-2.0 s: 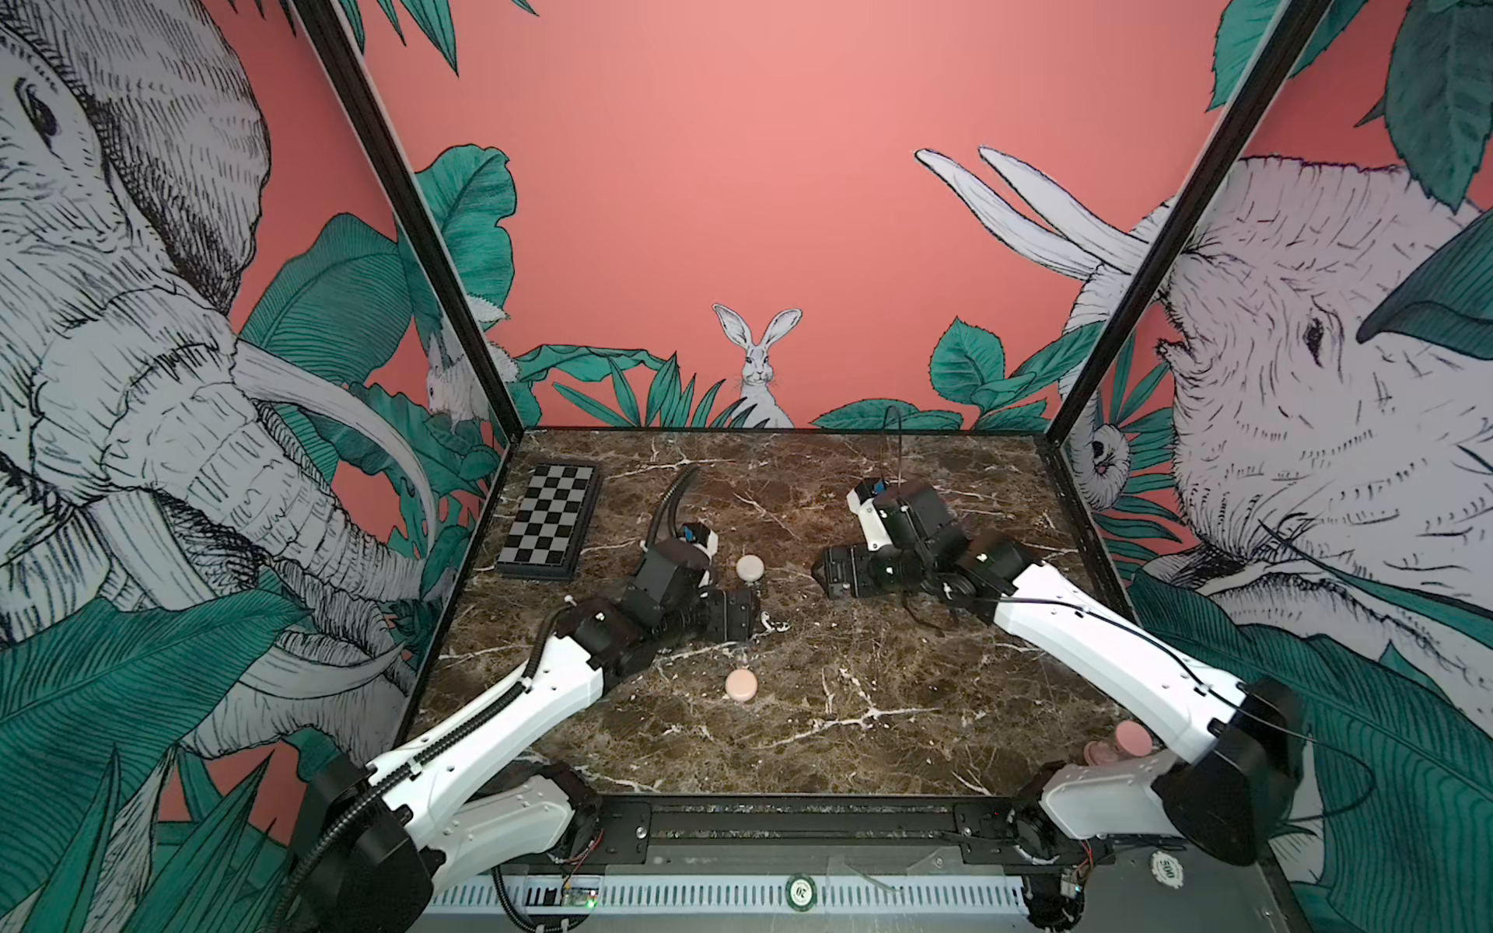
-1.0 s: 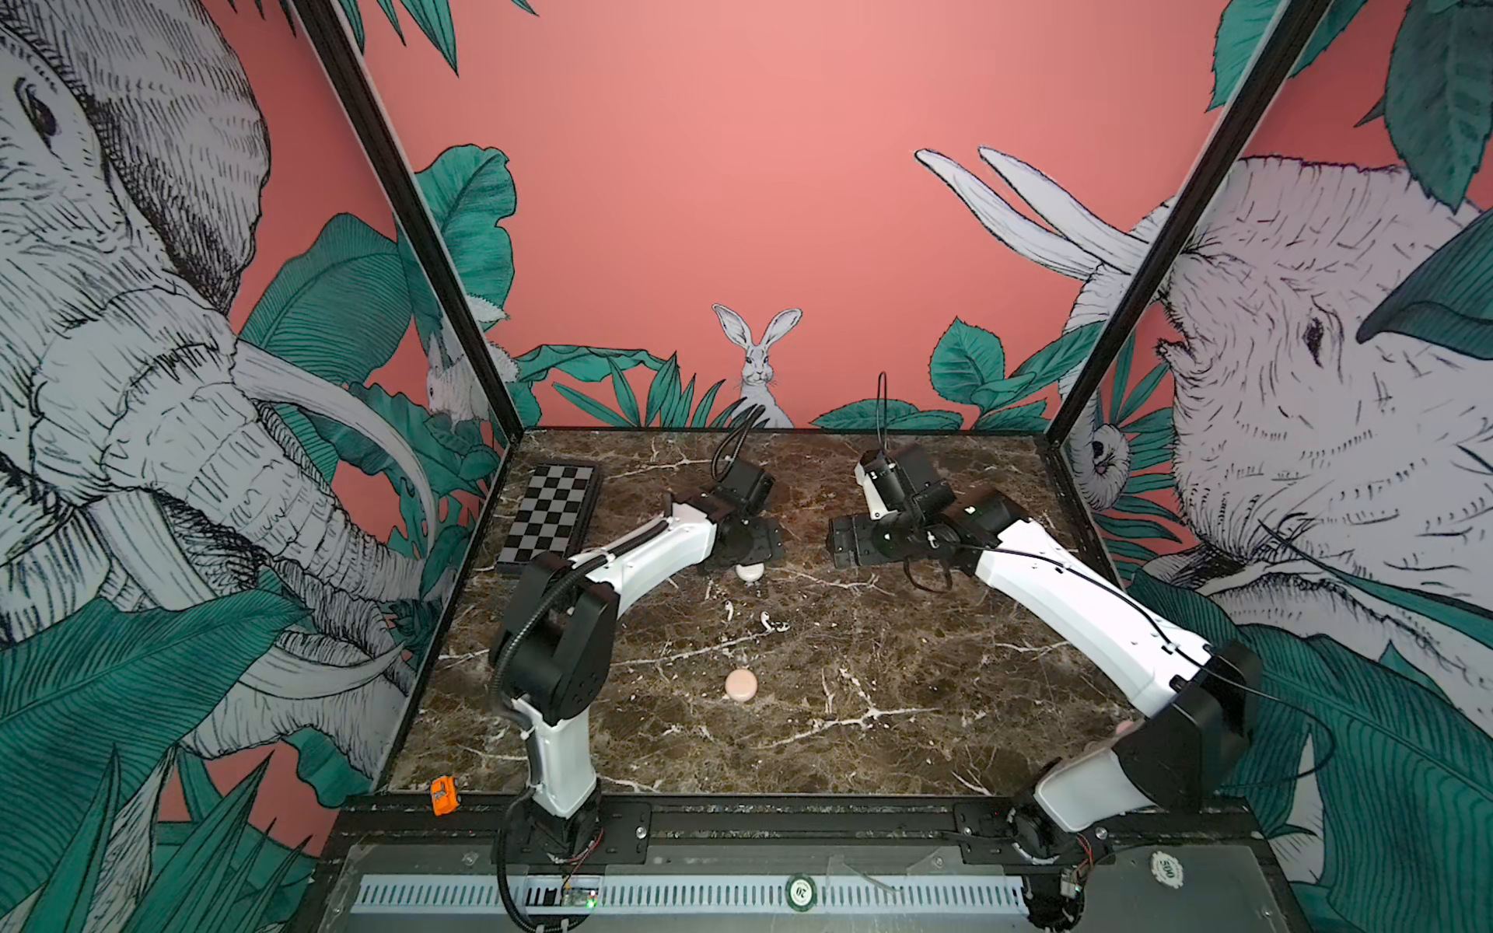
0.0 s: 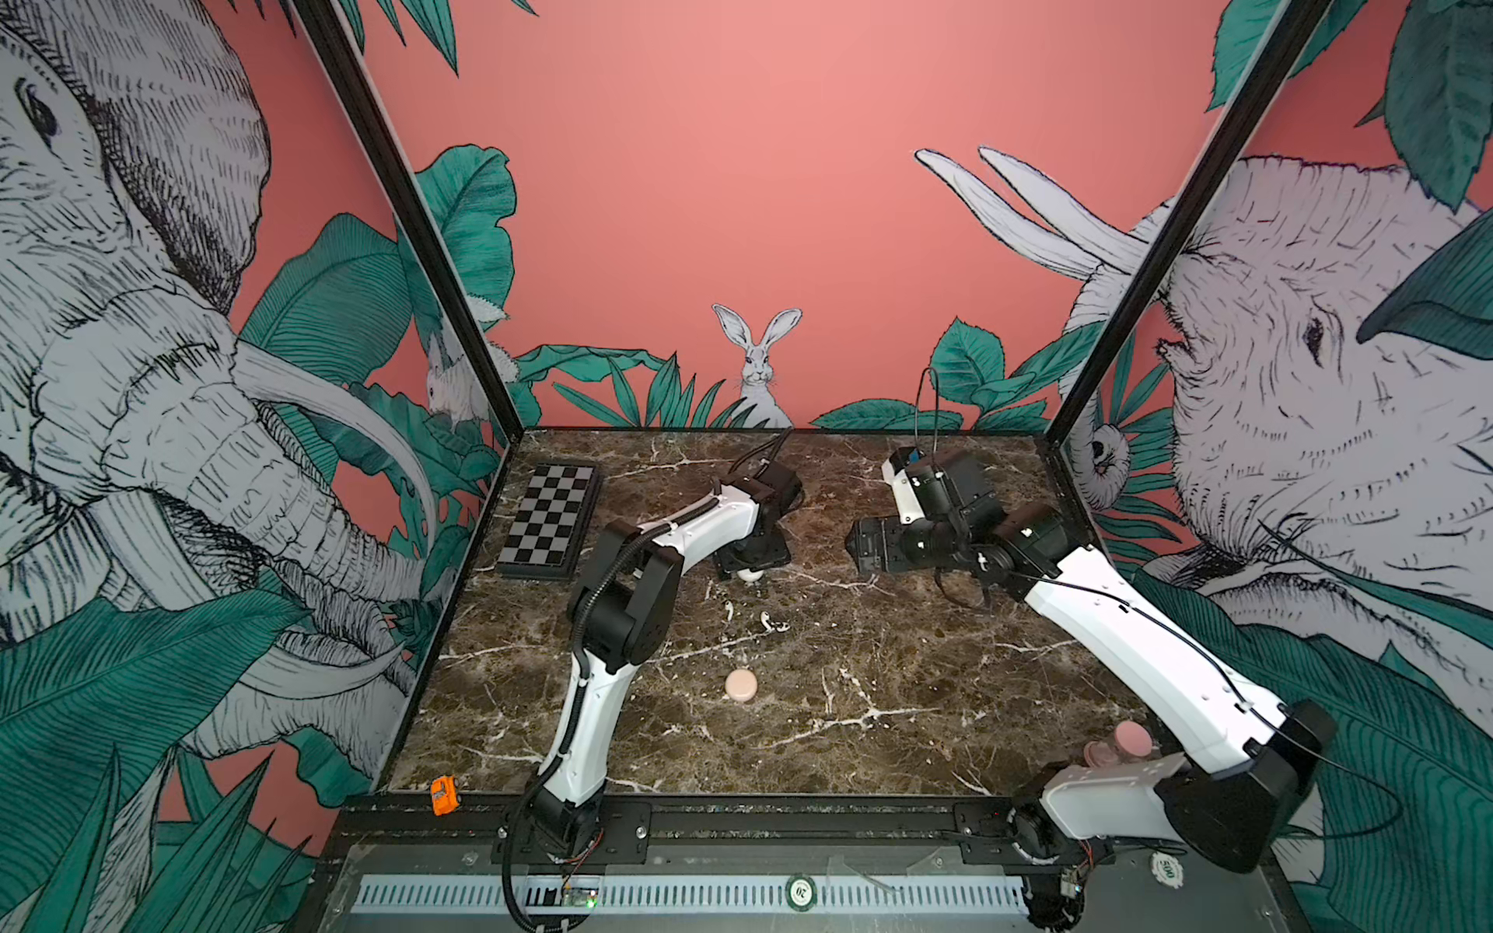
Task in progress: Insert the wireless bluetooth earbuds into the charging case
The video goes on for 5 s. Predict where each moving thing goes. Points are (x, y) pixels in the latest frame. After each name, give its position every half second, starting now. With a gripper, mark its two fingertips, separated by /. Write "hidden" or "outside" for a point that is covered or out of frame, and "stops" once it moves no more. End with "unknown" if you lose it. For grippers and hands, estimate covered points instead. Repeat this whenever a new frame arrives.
white charging case: (749, 567) (749, 567) hidden (758, 569) hidden hidden hidden hidden (788, 590) stops
robot's left gripper: (730, 573)/(770, 563) (739, 573)/(768, 566) (741, 565)/(766, 564) (737, 550)/(763, 562) (755, 559)/(775, 584) (777, 580)/(792, 609) (779, 583)/(794, 612) (780, 584)/(795, 612) (765, 557)/(802, 617) (751, 567)/(779, 609) (777, 590)/(789, 614)
robot's right gripper: (844, 540)/(900, 537) (844, 545)/(899, 542) (849, 549)/(902, 548) (837, 556)/(874, 559) (806, 569)/(829, 574) (781, 593)/(797, 594) (775, 600)/(784, 601) (778, 600)/(783, 599) (785, 593)/(790, 592) (801, 590)/(803, 588) (795, 601)/(796, 598)

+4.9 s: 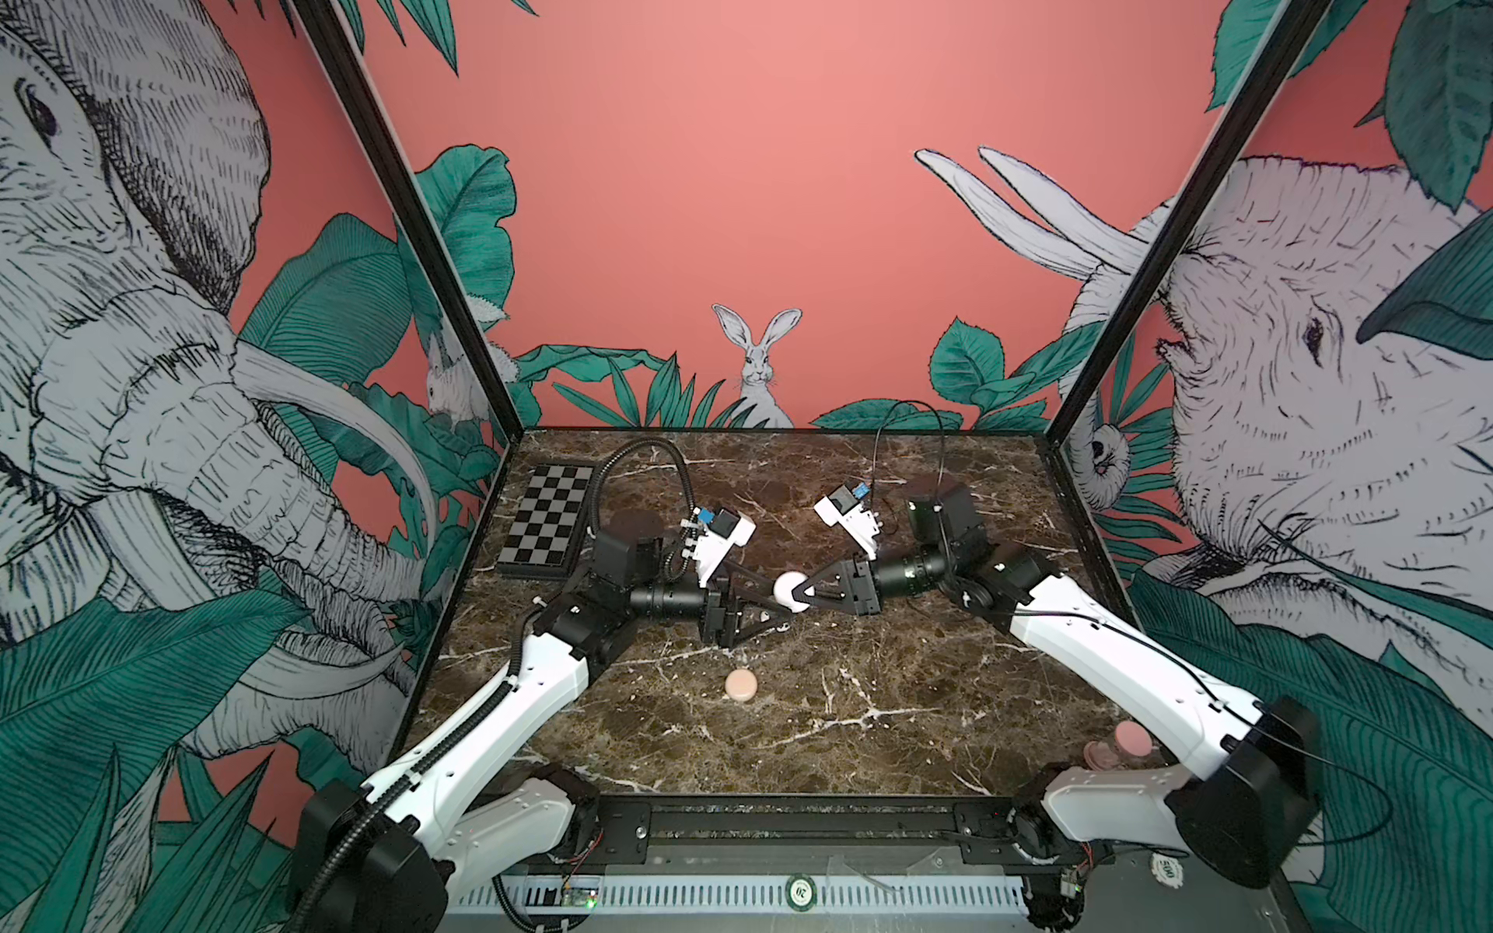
robot's left gripper: (775, 589)/(788, 615) (783, 597)/(789, 613) (785, 601)/(788, 610) (786, 604)/(788, 610) (783, 601)/(785, 607) (766, 588)/(769, 596) (768, 595)/(770, 604) (774, 602)/(776, 612) (776, 606)/(778, 616) (777, 609)/(779, 618) (778, 620)/(780, 631)
robot's right gripper: (795, 600)/(797, 597) (793, 606)/(794, 603) (791, 606)/(792, 603) (791, 607)/(792, 604) (789, 617)/(794, 602) (807, 616)/(825, 569) (780, 621)/(814, 562) (780, 604)/(820, 548) (783, 603)/(825, 548) (789, 596)/(833, 542) (797, 584)/(846, 530)

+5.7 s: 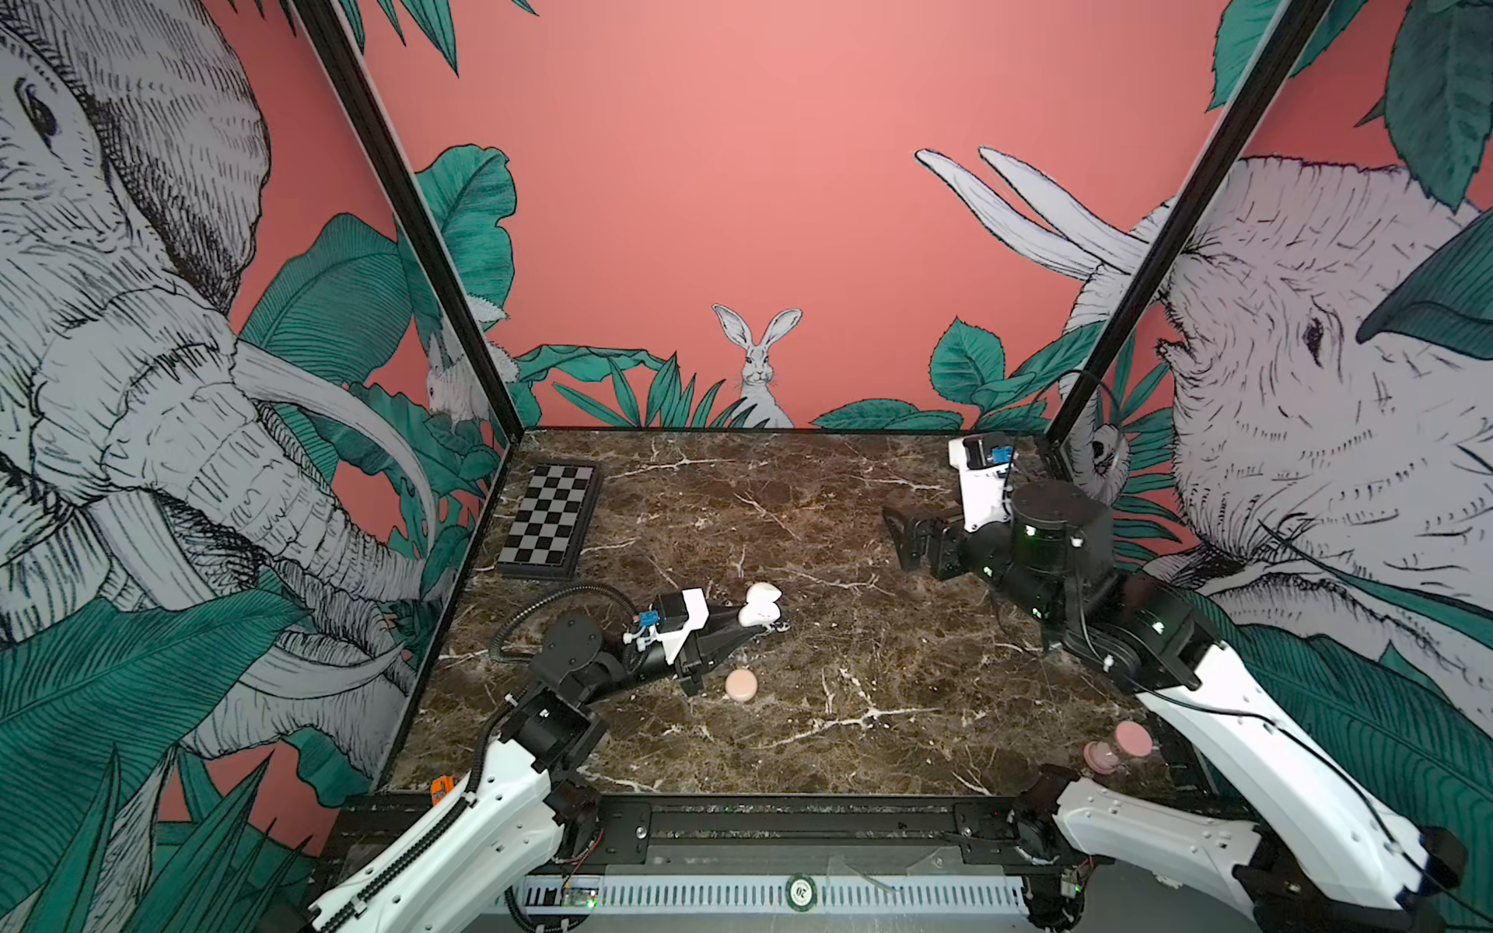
white charging case: (761, 606) (741, 591) (746, 608) (745, 609) (741, 600) (736, 602) (726, 620) stops
robot's left gripper: (755, 610)/(759, 624) (735, 598)/(741, 611) (742, 612)/(748, 626) (744, 614)/(749, 629) (737, 605)/(743, 619) (736, 604)/(741, 618) (723, 628)/(729, 643) stops
robot's right gripper: (882, 508)/(943, 494) (858, 538)/(912, 536) (845, 548)/(898, 554) (836, 557)/(891, 570) (833, 576)/(890, 587) (818, 585)/(870, 592) (783, 602)/(831, 606) (760, 622)/(807, 622) (759, 626)/(801, 625) stops

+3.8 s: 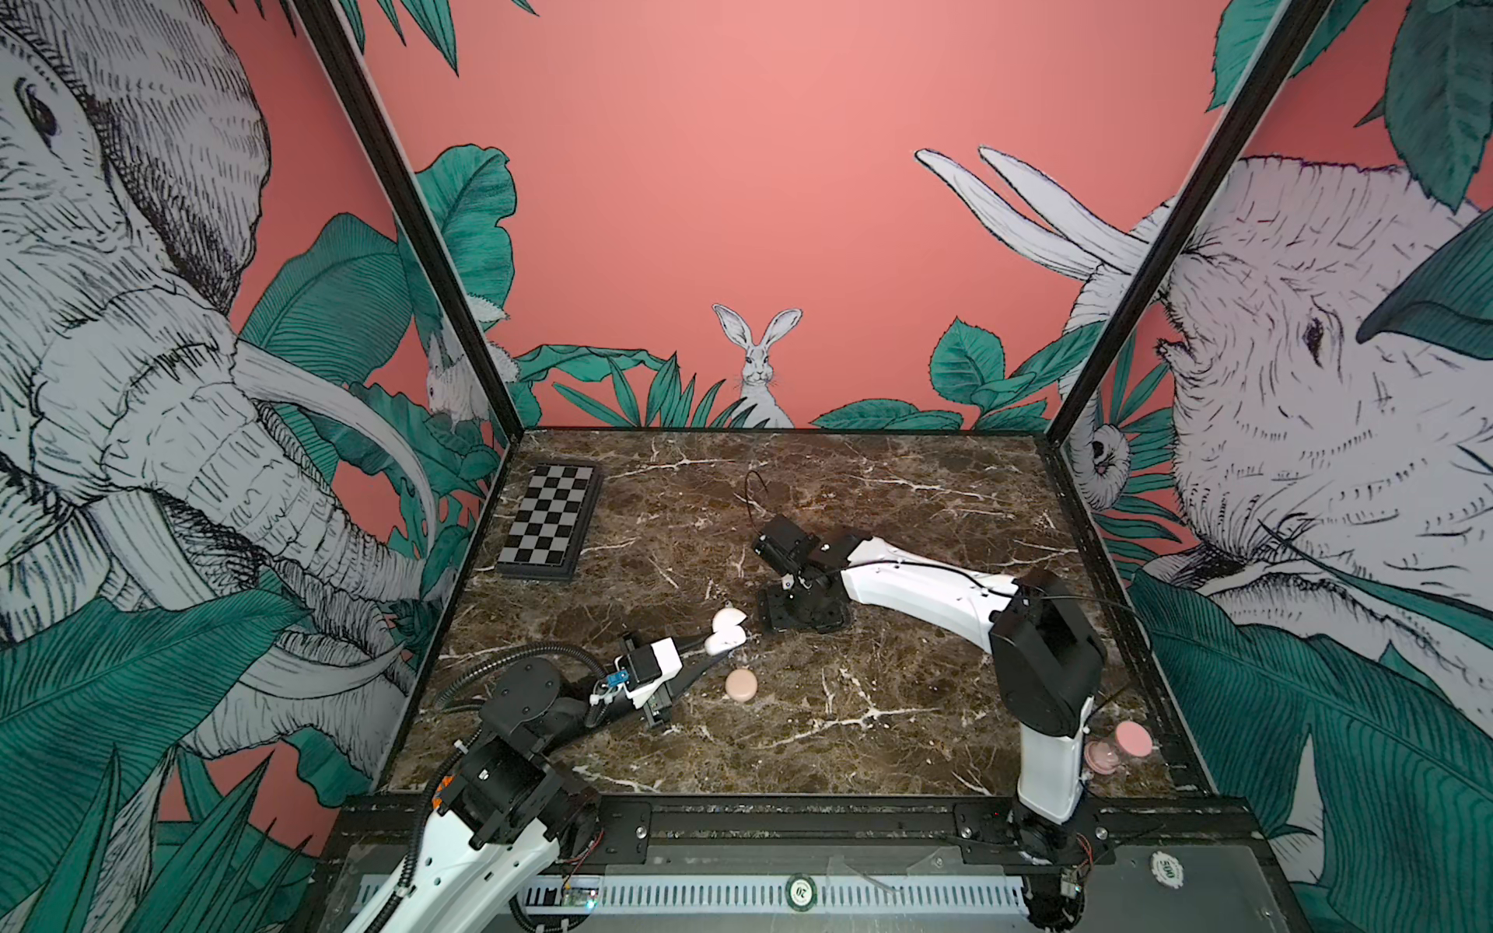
white charging case: (725, 630) (725, 630) (725, 630) (725, 630) (725, 630) (725, 630) (725, 630) (725, 630) (729, 630) (736, 628) (750, 611)
robot's right gripper: (759, 627)/(803, 626) (760, 627)/(801, 626) (765, 631)/(799, 629) (751, 617)/(780, 615) (752, 615)/(772, 614) (752, 616)/(768, 616) (754, 616)/(765, 616) (756, 614)/(764, 615) (758, 613)/(764, 614) (771, 611)/(777, 612) (788, 613)/(794, 614)

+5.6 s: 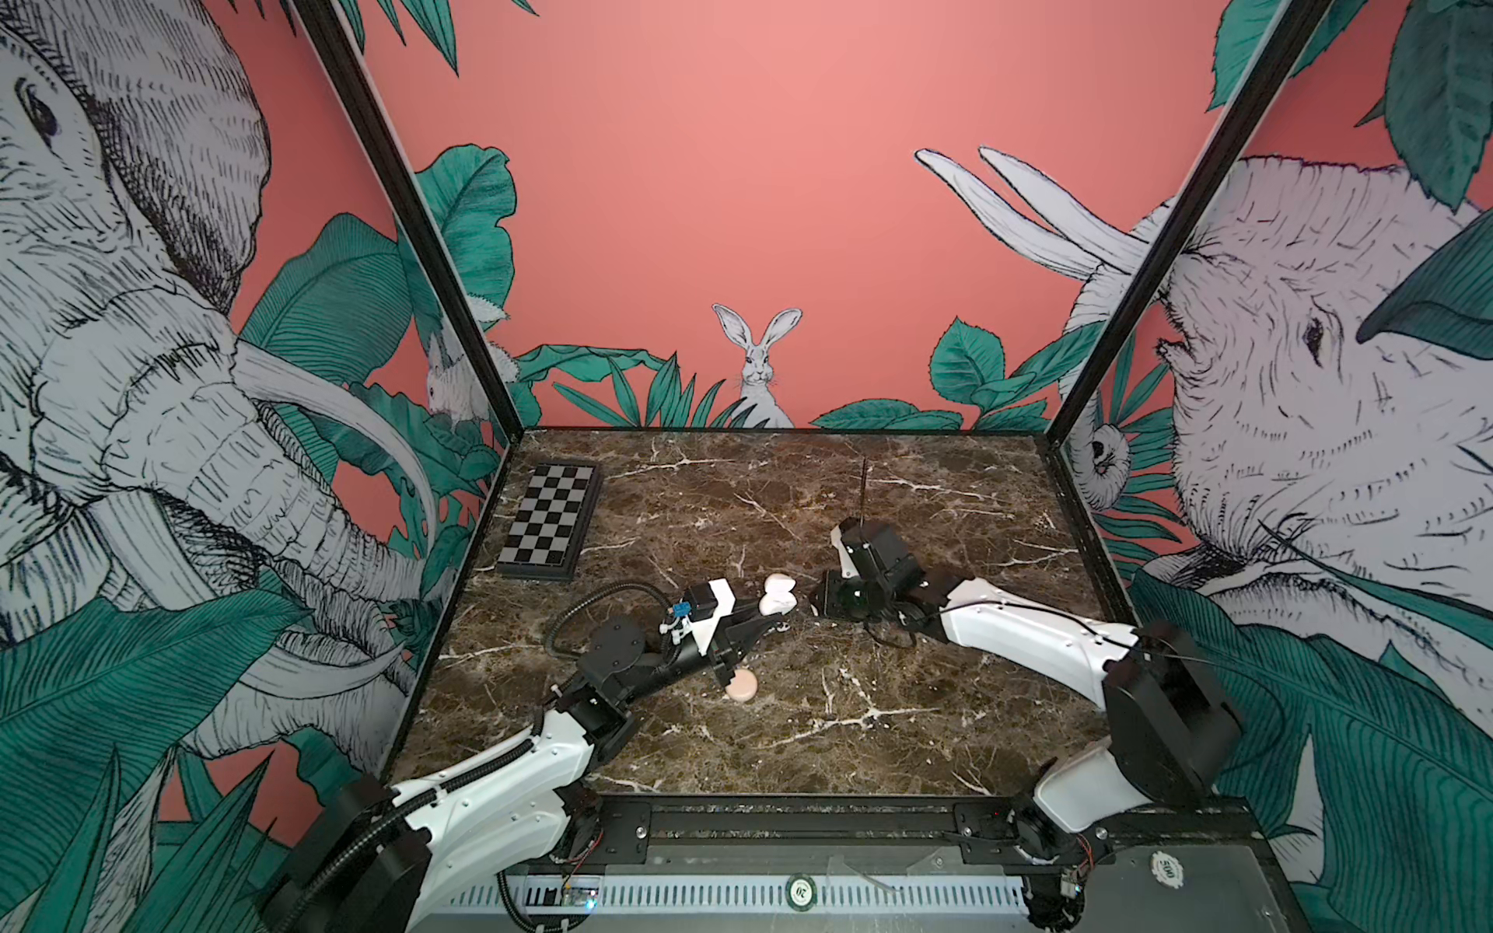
white charging case: (777, 595) (772, 585) (775, 581) (782, 574) (785, 566) (781, 564) stops
white earbud: hidden (819, 576) (824, 564) (818, 554) (805, 550) (795, 548) stops
robot's left gripper: (774, 602)/(779, 614) (770, 595)/(776, 606) (771, 591)/(777, 601) (780, 581)/(787, 591) (782, 576)/(789, 586) (780, 572)/(788, 582) stops
robot's right gripper: (806, 599)/(811, 600) (813, 575)/(817, 575) (825, 552)/(829, 552) (811, 548)/(815, 548) (797, 548)/(801, 547) stops

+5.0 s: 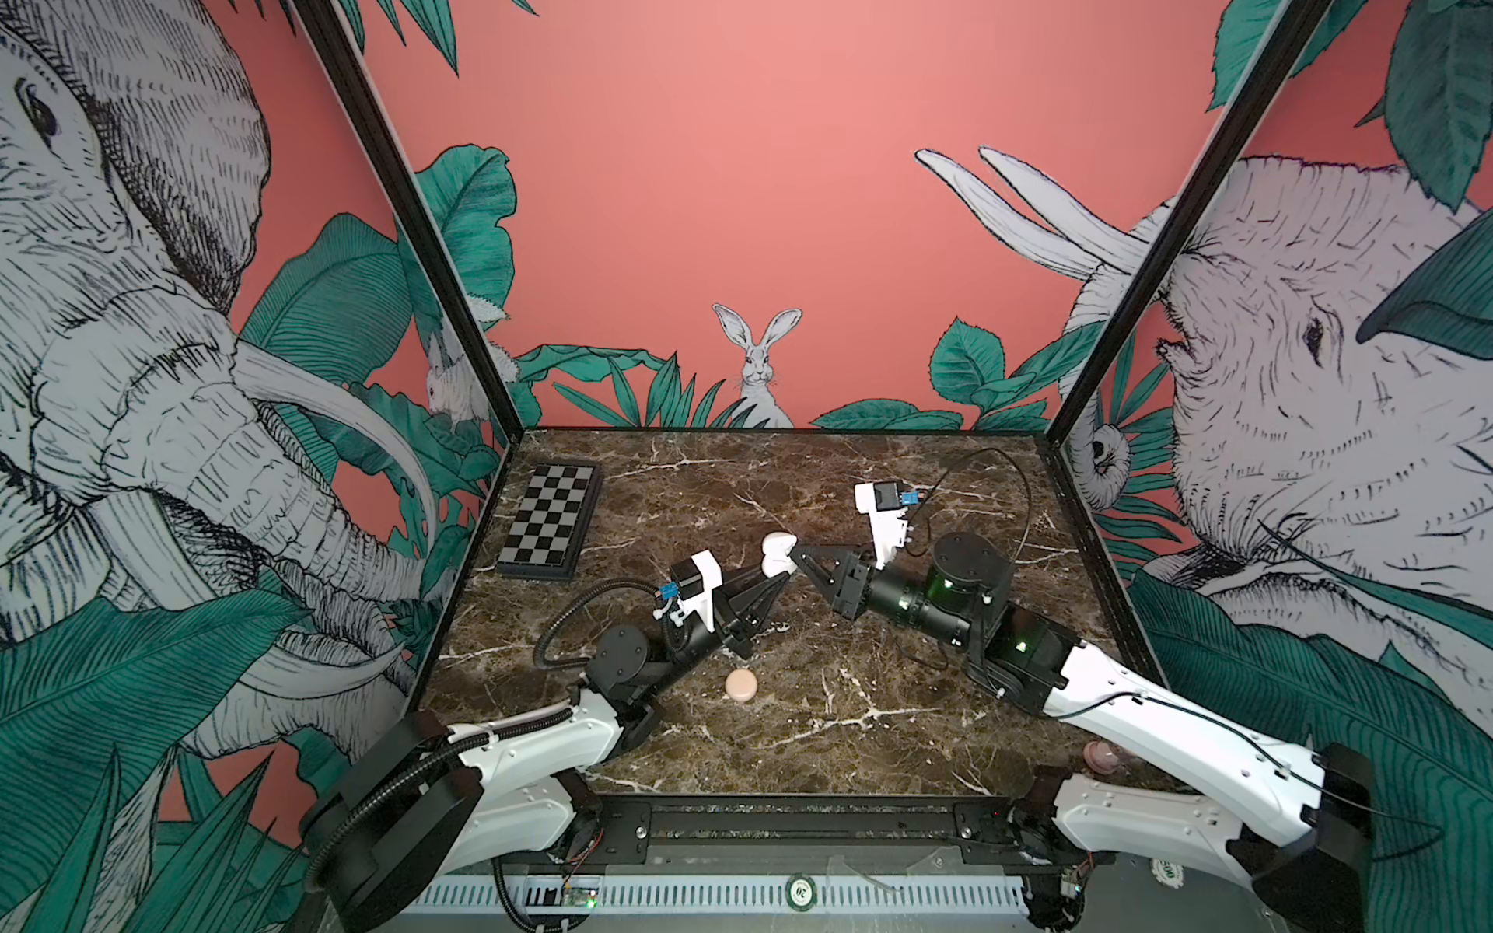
white charging case: (779, 553) (780, 553) (782, 553) (783, 554) (783, 555) (787, 559) (804, 566) (783, 589) (766, 608) (753, 624) (744, 624)
robot's left gripper: (778, 562)/(785, 572) (779, 563)/(786, 573) (780, 561)/(787, 571) (780, 560)/(787, 570) (782, 563)/(789, 574) (784, 566)/(790, 576) (804, 570)/(810, 583) (779, 588)/(783, 603) (755, 619)/(760, 634) (749, 629)/(754, 644) (741, 627)/(746, 642)
robot's right gripper: (792, 557)/(795, 556) (791, 558)/(796, 555) (794, 562)/(802, 559) (801, 566)/(812, 561) (804, 568)/(816, 562) (823, 557)/(842, 546) (862, 534)/(903, 524) (850, 534)/(892, 533) (821, 545)/(864, 551) (803, 544)/(846, 552) (767, 552)/(816, 555)

